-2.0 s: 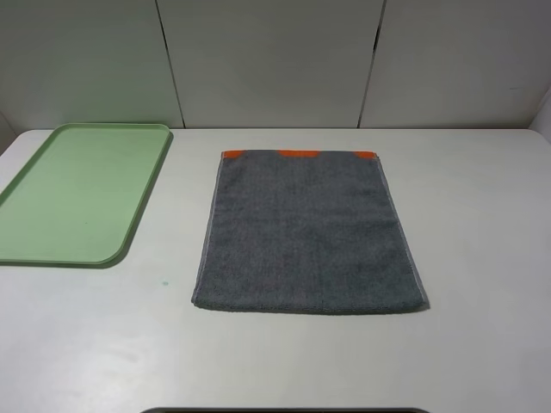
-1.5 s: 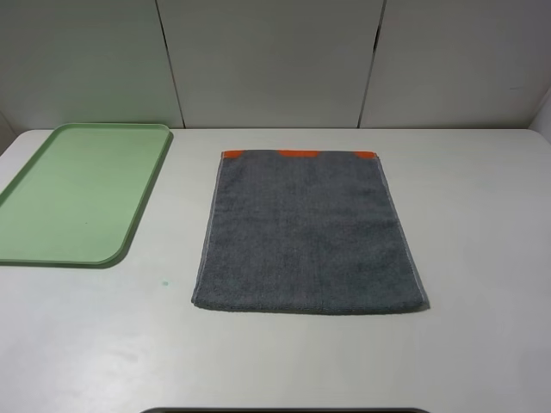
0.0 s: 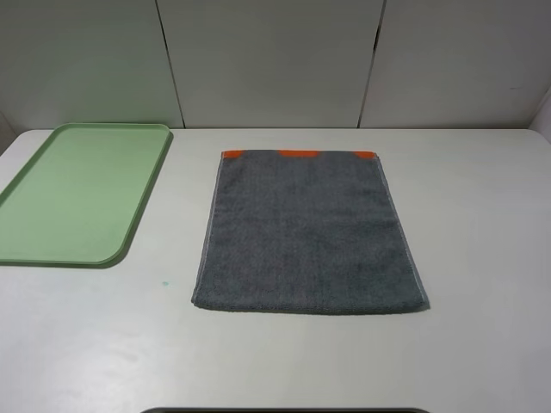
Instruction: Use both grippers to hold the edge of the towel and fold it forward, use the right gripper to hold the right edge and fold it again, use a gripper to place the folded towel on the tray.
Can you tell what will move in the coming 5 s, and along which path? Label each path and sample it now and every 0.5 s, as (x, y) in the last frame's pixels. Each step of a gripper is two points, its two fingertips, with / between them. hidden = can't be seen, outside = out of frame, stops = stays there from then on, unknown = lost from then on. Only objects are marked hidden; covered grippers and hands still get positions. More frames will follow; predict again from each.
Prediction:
left gripper: outside outside (41, 249)/(12, 185) (98, 304)/(76, 235) (115, 332)/(104, 262) (129, 333)/(127, 266) (125, 344)/(136, 280) (128, 341)/(138, 278) (131, 338)/(139, 276) (133, 337)/(139, 275) (136, 332)/(142, 271)
right gripper: outside outside (496, 240)/(537, 186) (434, 213)/(468, 158) (371, 278)/(384, 207) (359, 288)/(360, 217) (370, 282)/(368, 212) (382, 300)/(379, 236) (393, 318)/(389, 260) (402, 323)/(398, 268) (404, 327)/(400, 274)

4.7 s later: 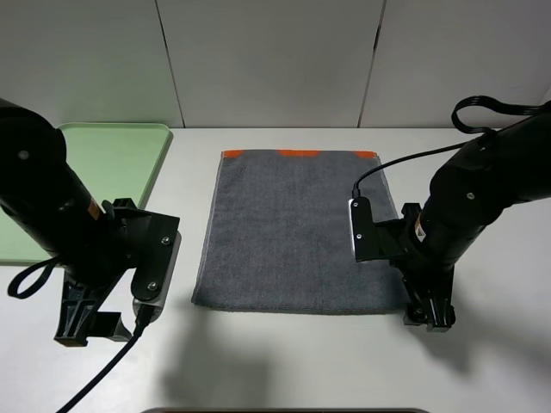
left gripper: (133, 337)/(139, 275) (138, 328)/(145, 268) (156, 324)/(165, 268) (169, 321)/(181, 267) (206, 306)/(215, 256) (208, 322)/(221, 275) (213, 311)/(222, 278) (218, 300)/(223, 280) (222, 289)/(224, 283) (222, 289)/(224, 283) (219, 294)/(220, 287)
right gripper: (405, 321)/(401, 268) (404, 331)/(399, 278) (404, 331)/(399, 278) (402, 331)/(398, 278) (398, 330)/(395, 277) (394, 328)/(389, 277) (387, 315)/(384, 280) (380, 303)/(379, 282) (375, 291)/(375, 284) stops

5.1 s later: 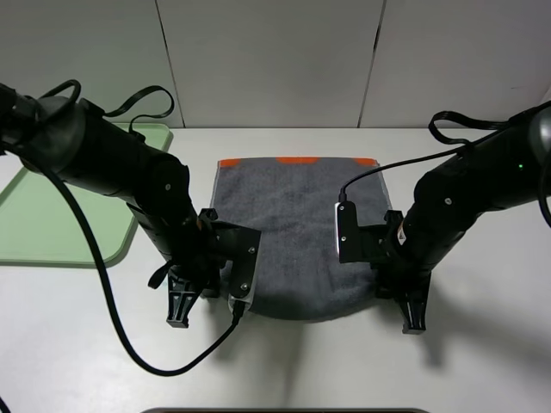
grey towel with orange trim: (301, 237) (300, 239) (298, 240) (300, 246) (301, 262) (303, 281) (306, 285) (308, 285) (308, 286) (305, 283) (300, 277)
left gripper: (218, 295)/(220, 288) (208, 298)/(210, 291) (198, 301)/(201, 293) (186, 304)/(189, 297) (172, 318)/(176, 308) (161, 327)/(165, 316) (164, 307)/(167, 297) (176, 283)/(178, 274) (191, 266)/(192, 259) (197, 253)/(197, 246) (197, 241)/(197, 234)
right gripper: (376, 293)/(376, 286) (384, 290)/(384, 283) (391, 287)/(393, 279) (402, 287)/(405, 278) (421, 299)/(425, 287) (438, 319)/(444, 305) (435, 298)/(440, 286) (423, 274)/(427, 264) (412, 260)/(414, 251) (399, 250)/(401, 242) (384, 245)/(385, 237)

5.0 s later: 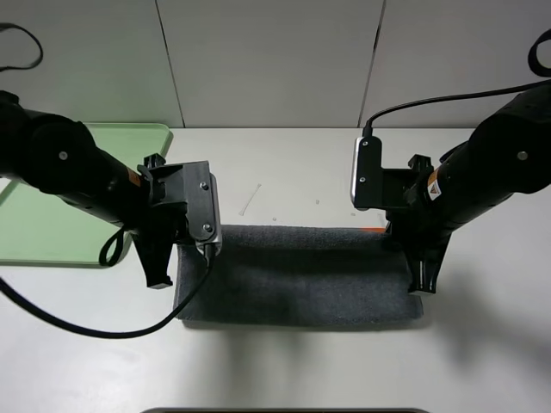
left gripper: (197, 240)/(197, 233) (207, 244)/(207, 238) (210, 237)/(209, 230) (213, 251)/(207, 219) (201, 249)/(182, 196) (175, 227)/(139, 168) (149, 205)/(96, 140) (84, 186)/(21, 127) outside outside outside
right gripper: (383, 244)/(384, 237) (378, 241)/(379, 233) (375, 239)/(376, 227) (353, 235)/(367, 197) (340, 240)/(365, 188) (342, 254)/(371, 206) (345, 268)/(378, 224) (347, 267)/(383, 222) stops

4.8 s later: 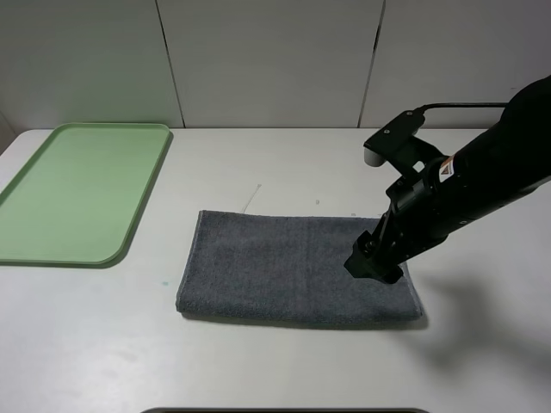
right gripper: (345, 267)/(383, 221) (345, 266)/(383, 221) (344, 266)/(383, 221) (345, 267)/(383, 221) (343, 267)/(385, 223) (340, 267)/(395, 233) (348, 255)/(415, 247) (357, 258)/(425, 255) (363, 268)/(425, 261) (362, 270)/(420, 262) (362, 270)/(398, 263)

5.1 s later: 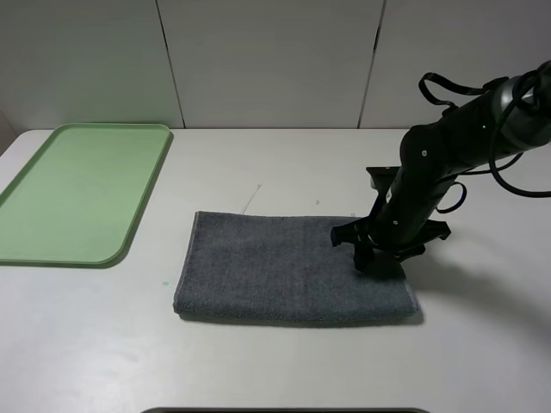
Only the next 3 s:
grey towel with orange trim: (294, 270) (316, 258) (338, 246) (362, 231) (387, 215) (397, 208) (380, 219)
right gripper: (362, 270)/(394, 263) (380, 243)/(400, 239) (397, 216)/(406, 214) (409, 197)/(416, 196) (419, 181)/(427, 179) (415, 177)/(424, 175) (384, 196)/(392, 194)

